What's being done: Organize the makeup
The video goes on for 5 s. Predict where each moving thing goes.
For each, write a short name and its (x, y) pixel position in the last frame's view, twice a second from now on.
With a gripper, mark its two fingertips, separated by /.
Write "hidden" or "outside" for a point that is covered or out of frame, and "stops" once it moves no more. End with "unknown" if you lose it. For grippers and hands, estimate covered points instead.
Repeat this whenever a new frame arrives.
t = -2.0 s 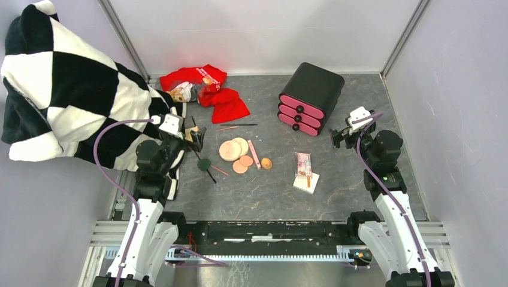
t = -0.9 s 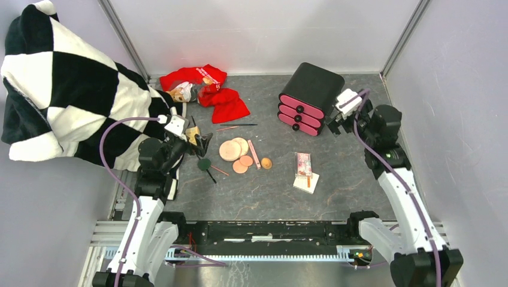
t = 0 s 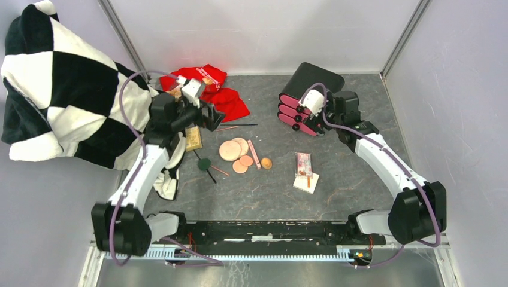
black organizer with pink drawers: (310, 98) (310, 98) (310, 98) (314, 98) (319, 99) stops
robot's left gripper: (209, 104)/(226, 114) (258, 88)/(273, 97) (280, 81)/(294, 84) (291, 84)/(302, 87) (299, 83)/(311, 88) (268, 84)/(282, 93) (279, 115)/(290, 127) (288, 129)/(298, 139) (295, 129)/(302, 134) (298, 125)/(304, 128) (295, 130)/(299, 132)
robot's right gripper: (314, 122)/(328, 104) (323, 130)/(341, 120) (311, 123)/(327, 115) (309, 126)/(323, 120) (310, 129)/(325, 122) (320, 134)/(337, 125) (314, 129)/(330, 121) (312, 129)/(327, 120) (318, 130)/(334, 121) (322, 129)/(338, 121) (322, 130)/(339, 122)

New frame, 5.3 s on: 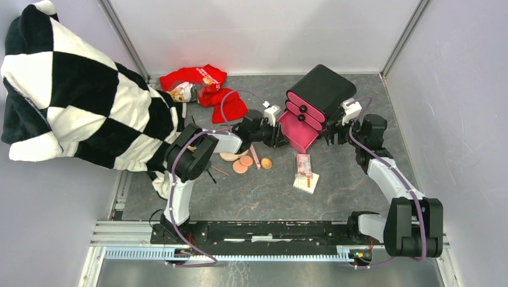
orange egg-shaped makeup sponge: (267, 163) (267, 163) (267, 163) (267, 163) (267, 163) (267, 163) hidden hidden hidden hidden (298, 142)
robot's left gripper: (285, 140)/(289, 142) (280, 144)/(285, 147) (275, 140)/(285, 149) (263, 138)/(273, 154) (247, 147)/(256, 166) (244, 151)/(250, 172) (226, 136)/(236, 155) (223, 133)/(234, 152) (223, 134)/(234, 153) (223, 134)/(234, 153) (224, 140)/(234, 159)
robot's right gripper: (322, 131)/(338, 123) (317, 131)/(333, 123) (321, 127)/(337, 120) (324, 123)/(341, 115) (315, 129)/(332, 116) (291, 160)/(297, 140) (267, 172)/(268, 154) (263, 163)/(263, 160) (278, 132)/(279, 129) (294, 136)/(296, 131) (290, 139)/(296, 123)

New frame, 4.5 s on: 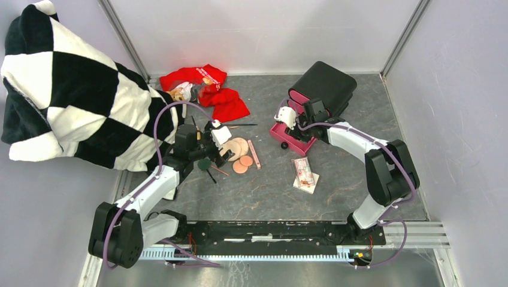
large beige powder puff: (230, 151) (230, 151) (230, 151) (233, 149) (235, 147) (236, 146) (239, 156) (240, 162) (240, 162) (242, 166) (247, 174)
robot's left gripper: (223, 134)/(234, 153) (224, 141)/(234, 159) (219, 143)/(230, 160) (219, 145)/(229, 160) (226, 150)/(228, 153) (228, 148)/(228, 148) (233, 145)/(233, 145) (237, 144)/(240, 152) (234, 143)/(240, 153) (236, 154)/(240, 160) (239, 158)/(239, 158)
robot's right gripper: (295, 138)/(297, 131) (289, 138)/(295, 122) (286, 139)/(292, 122) (286, 139)/(291, 123) (286, 140)/(291, 124) (286, 141)/(291, 125) (272, 151)/(275, 133) (264, 159)/(263, 138) (268, 160)/(269, 140) stops

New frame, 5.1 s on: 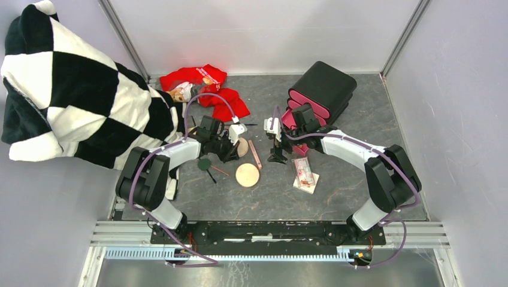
large beige powder puff: (248, 175) (246, 175) (245, 174) (246, 176) (247, 177) (249, 175) (251, 172) (253, 161) (255, 151) (266, 142) (280, 132)
robot's left gripper: (239, 158)/(239, 158) (239, 151)/(243, 159) (239, 158)/(245, 168) (243, 164)/(247, 172) (245, 168)/(247, 171) (246, 170)/(246, 170) (248, 161)/(248, 161) (248, 149)/(248, 149) (250, 140)/(250, 140) (247, 133)/(253, 144) (241, 126)/(252, 142)
robot's right gripper: (268, 159)/(269, 139) (267, 158)/(269, 138) (268, 157)/(270, 137) (269, 157)/(271, 137) (269, 156)/(271, 136) (269, 156)/(271, 136) (267, 156)/(269, 137) (263, 152)/(266, 137) (261, 150)/(263, 141) (268, 139)/(268, 139) (291, 119)/(291, 119)

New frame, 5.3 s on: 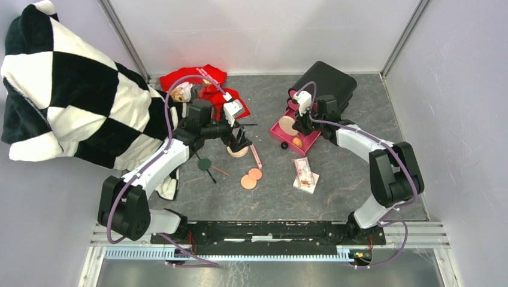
robot's left gripper: (241, 126)/(252, 142) (241, 127)/(252, 143) (241, 127)/(252, 143) (240, 127)/(251, 143) (237, 127)/(248, 144) (229, 136)/(241, 149) (226, 136)/(237, 145) (229, 141)/(237, 146) (232, 143)/(233, 144) (230, 140)/(230, 140) (238, 136)/(238, 136)
robot's right gripper: (293, 126)/(293, 126) (291, 129)/(294, 126) (289, 130)/(297, 123) (288, 130)/(299, 120) (287, 128)/(299, 116) (277, 136)/(285, 121) (277, 136)/(284, 122) (277, 138)/(284, 124) (277, 138)/(284, 125) (276, 139)/(282, 126) (269, 145)/(273, 131)

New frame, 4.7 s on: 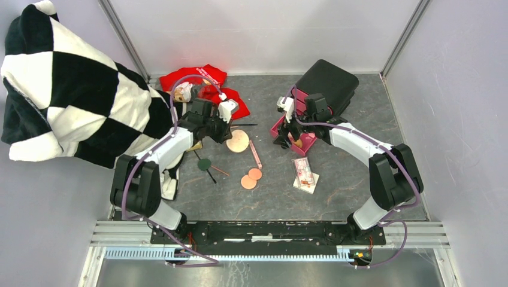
large beige powder puff: (237, 141) (252, 144) (259, 143) (267, 136) (289, 119) (290, 121) (291, 124) stops
robot's left gripper: (232, 136)/(232, 136) (246, 139)/(246, 139) (253, 138)/(253, 138) (244, 127)/(255, 142) (240, 123)/(253, 139) (240, 124)/(253, 140) (240, 124)/(253, 140) (238, 124)/(252, 140) (236, 129)/(248, 146) (238, 150)/(242, 170) (248, 166)/(247, 184)
robot's right gripper: (273, 142)/(279, 128) (264, 144)/(270, 130) (264, 141)/(267, 135) (276, 130)/(276, 130) (297, 117)/(297, 117) (296, 123)/(296, 123) (293, 125)/(299, 119) (291, 121)/(302, 112) (284, 125)/(292, 112) (276, 144)/(281, 129) (280, 153)/(285, 139)

